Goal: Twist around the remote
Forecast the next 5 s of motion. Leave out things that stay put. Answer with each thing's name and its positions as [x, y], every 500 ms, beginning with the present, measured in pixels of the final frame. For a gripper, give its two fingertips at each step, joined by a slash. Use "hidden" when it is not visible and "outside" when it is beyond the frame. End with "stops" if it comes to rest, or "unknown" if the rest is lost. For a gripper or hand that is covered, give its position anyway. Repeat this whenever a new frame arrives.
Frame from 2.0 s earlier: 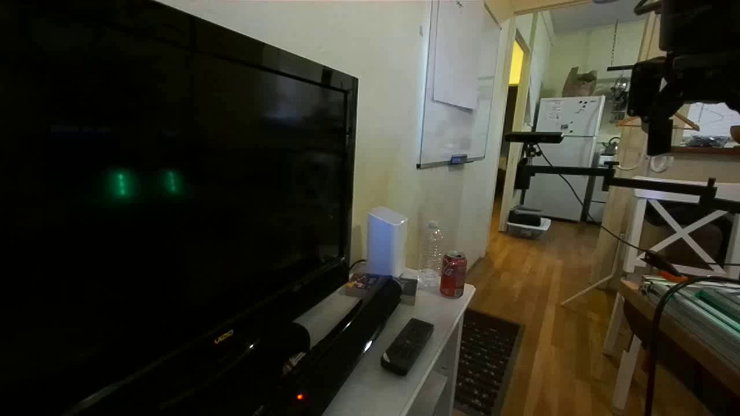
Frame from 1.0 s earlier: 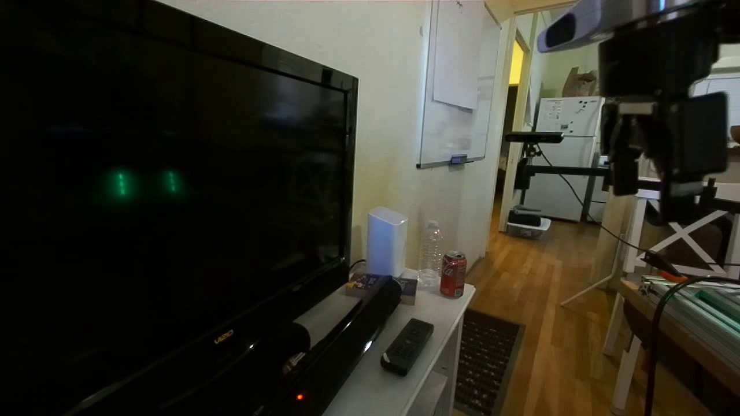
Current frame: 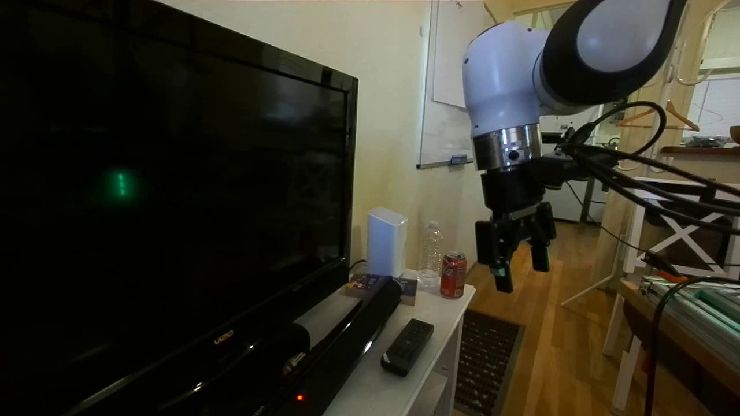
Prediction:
gripper: [539, 270]/[505, 289] [536, 271]/[498, 288] [479, 291]/[428, 300] [462, 333]/[411, 330] [457, 330]/[408, 327] [450, 334]/[406, 323] [448, 347]/[408, 331] [436, 347]/[398, 329] [431, 350]/[393, 332] [428, 359]/[392, 342] [419, 357]/[395, 346]

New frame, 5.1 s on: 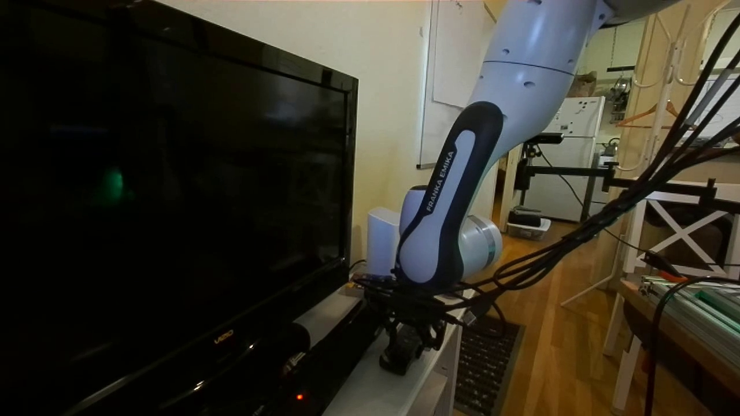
black remote control: [405, 347] [426, 332] [449, 308] [473, 284] [465, 263] [461, 263] [452, 266] [443, 269] [433, 282] [425, 306] [425, 328]
gripper: [419, 357]/[395, 346] [441, 343]/[414, 340] [472, 308]/[446, 312] [482, 285]/[462, 295] [468, 263]/[458, 277] [457, 265]/[460, 280] [455, 269]/[462, 285] [442, 263]/[456, 279] [422, 280]/[440, 296] [415, 307]/[436, 322] [418, 333]/[441, 347]

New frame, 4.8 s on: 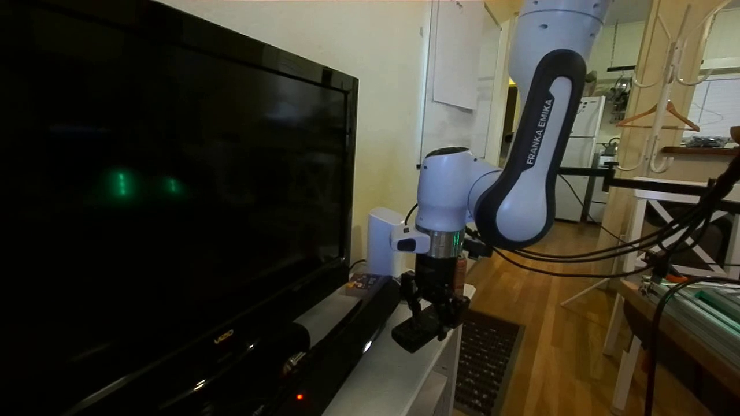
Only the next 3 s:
black remote control: [425, 324] [425, 334] [420, 335] [415, 338] [413, 345] stops
gripper: [419, 324]/[441, 338] [419, 334]/[441, 348] [414, 334]/[436, 347] [406, 336]/[429, 348] [403, 341]/[429, 352] [396, 329]/[432, 344] [419, 301]/[451, 317]

